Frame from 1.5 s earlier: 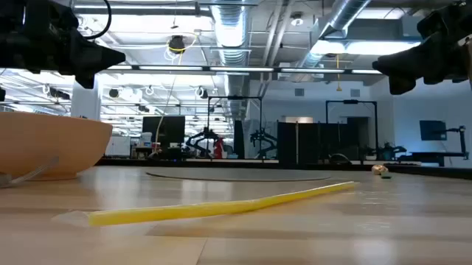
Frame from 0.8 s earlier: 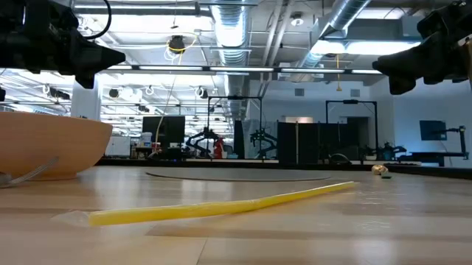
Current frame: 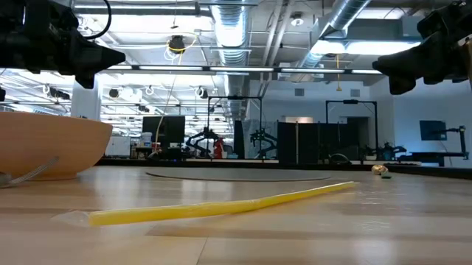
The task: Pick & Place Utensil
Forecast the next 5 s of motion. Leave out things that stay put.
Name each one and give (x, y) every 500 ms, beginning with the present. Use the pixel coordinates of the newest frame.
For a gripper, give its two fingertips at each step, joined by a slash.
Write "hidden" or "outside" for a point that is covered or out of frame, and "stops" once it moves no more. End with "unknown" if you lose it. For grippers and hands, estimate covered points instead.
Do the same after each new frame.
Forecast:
robot's right gripper: (378, 62)/(373, 65) (378, 62)/(373, 65) (378, 62)/(373, 65) (378, 62)/(373, 65) (378, 62)/(373, 65) (378, 62)/(373, 65) (378, 61)/(373, 64) (378, 60)/(373, 64) (378, 60)/(373, 64) (386, 55)/(380, 59) (391, 52)/(384, 56)

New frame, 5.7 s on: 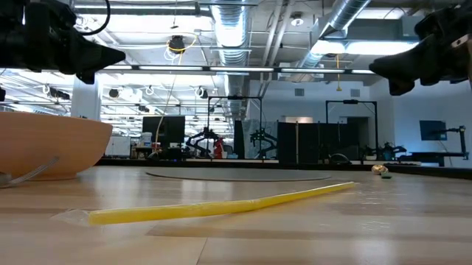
peach bowl: (40, 146) (40, 146) (40, 146) (40, 146) (40, 146) (41, 145) (42, 144) (54, 141) (72, 136) (163, 99) (234, 115)
robot's left gripper: (124, 55)/(124, 55) (123, 47)/(123, 47) (147, 10)/(145, 5) (128, 90)/(126, 86) (84, 126)/(82, 124) (73, 136)/(71, 135) (81, 132)/(80, 130) (80, 133)/(78, 131) (77, 146)/(77, 145) (179, 64)/(179, 64) (223, 125)/(223, 125)
robot's right gripper: (374, 63)/(370, 67) (373, 64)/(369, 67) (371, 65)/(368, 69) (371, 56)/(368, 61) (371, 56)/(368, 62) (371, 56)/(368, 61) (371, 56)/(368, 61) (368, 65)/(365, 71) (369, 35)/(363, 50) (369, 26)/(368, 40) (369, 25)/(369, 39)

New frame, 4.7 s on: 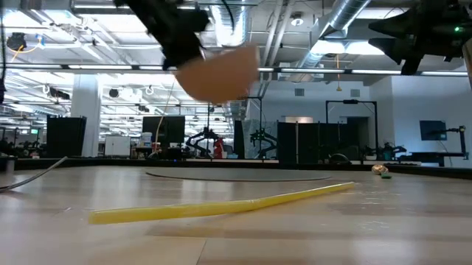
peach bowl: (219, 75) (244, 141) (240, 146) (236, 152) stops
robot's left gripper: (209, 82)/(209, 82) (226, 144)/(226, 143) (222, 148)/(224, 147) (222, 130)/(224, 129) (223, 62)/(223, 62) (182, 69)/(183, 69) (172, 75)/(173, 74) stops
robot's right gripper: (369, 25)/(369, 39) (369, 26)/(369, 40) (367, 30)/(367, 44) (367, 32)/(367, 45) (365, 29)/(362, 42) (339, 73)/(344, 82) (352, 135)/(366, 139) (380, 163)/(395, 165) (381, 168)/(396, 169) (370, 173)/(384, 174) (370, 174)/(384, 176)

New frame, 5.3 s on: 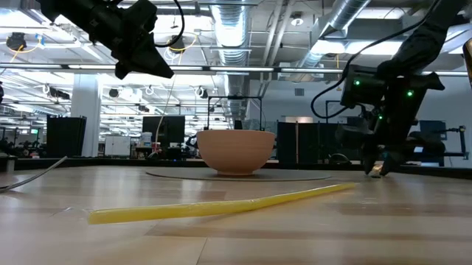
green-handled spoon: (376, 172) (377, 172) (341, 140) (291, 98) (267, 109) (259, 130) (257, 136) (256, 139) stops
robot's left gripper: (172, 75)/(172, 75) (171, 76)/(172, 76) (171, 76)/(172, 76) (171, 76)/(172, 76) (173, 74)/(173, 74) (172, 75)/(172, 75) (172, 75)/(172, 75) (172, 76)/(172, 75) (172, 75)/(172, 74) (202, 13)/(202, 13) (203, 16)/(204, 16)
robot's right gripper: (370, 177)/(384, 178) (375, 177)/(377, 177) (342, 145)/(342, 145) (276, 79)/(276, 79) (267, 108)/(267, 108) (256, 132)/(256, 132) (254, 139)/(255, 141) (254, 95)/(255, 97) (294, 72)/(293, 75) (291, 38)/(290, 41) (289, 36)/(288, 39)

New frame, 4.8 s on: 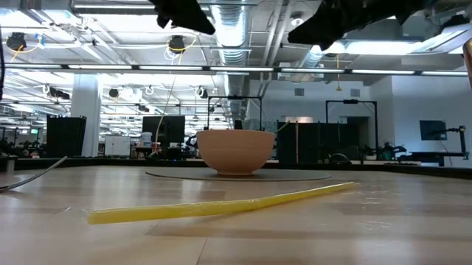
red-handled fork: (13, 185) (13, 185) (13, 185) (13, 185) (60, 131) (159, 88) (189, 82) (199, 84) (209, 96) (243, 132) (244, 132)
robot's left gripper: (213, 30)/(213, 30) (133, 46)/(133, 44) outside outside outside (189, 65)/(189, 65) (208, 111)/(208, 110) (206, 95)/(207, 94) (212, 114)/(213, 113) (223, 111)/(229, 107) (239, 46)/(239, 37)
robot's right gripper: (289, 34)/(288, 38) (285, 47)/(284, 50) (278, 52)/(278, 55) (276, 46)/(276, 49) (272, 35)/(272, 38) (273, 37)/(273, 40) (279, 52)/(278, 55) (268, 60)/(267, 62) (269, 55)/(269, 57) (269, 57)/(269, 57) (271, 61)/(271, 63)

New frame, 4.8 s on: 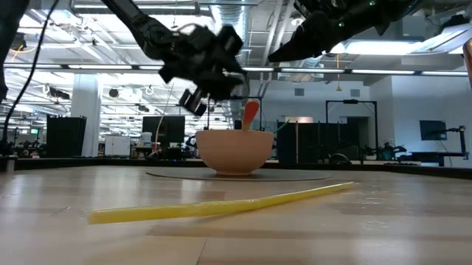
amber tumbler: (471, 99) (471, 99) (471, 99) (471, 99) (471, 99) (471, 100) (450, 104) (357, 101) (298, 109) (292, 132) (289, 137)
robot's left gripper: (241, 81)/(244, 74) (224, 3)/outside (203, 18)/(201, 11) (203, 30)/(202, 25) (201, 43)/(201, 38) stops
robot's right gripper: (269, 57)/(269, 58) (280, 60)/(280, 62) (326, 23)/(321, 31) (423, 2)/(422, 18) outside outside outside (335, 74)/(335, 74) (302, 96)/(302, 96) (297, 111)/(297, 111) (299, 125)/(297, 124)

